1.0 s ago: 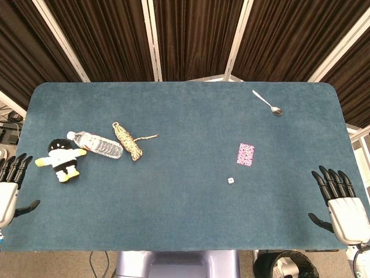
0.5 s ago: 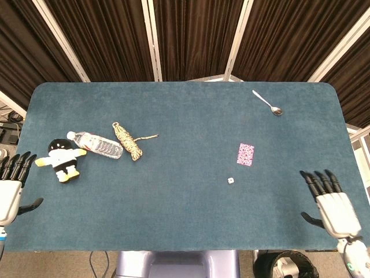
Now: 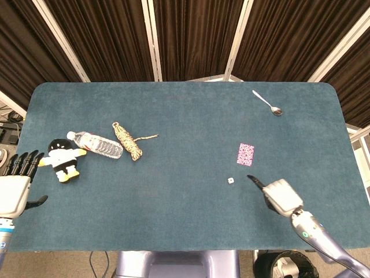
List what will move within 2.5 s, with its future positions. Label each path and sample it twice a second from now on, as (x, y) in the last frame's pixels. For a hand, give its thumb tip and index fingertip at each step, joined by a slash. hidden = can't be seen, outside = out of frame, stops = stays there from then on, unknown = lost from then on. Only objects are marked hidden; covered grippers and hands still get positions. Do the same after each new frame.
right hand: (268, 206)/(247, 175) (253, 207)/(232, 181) (251, 206)/(230, 179) (251, 208)/(231, 181) (253, 216)/(231, 189) (263, 211)/(248, 178)

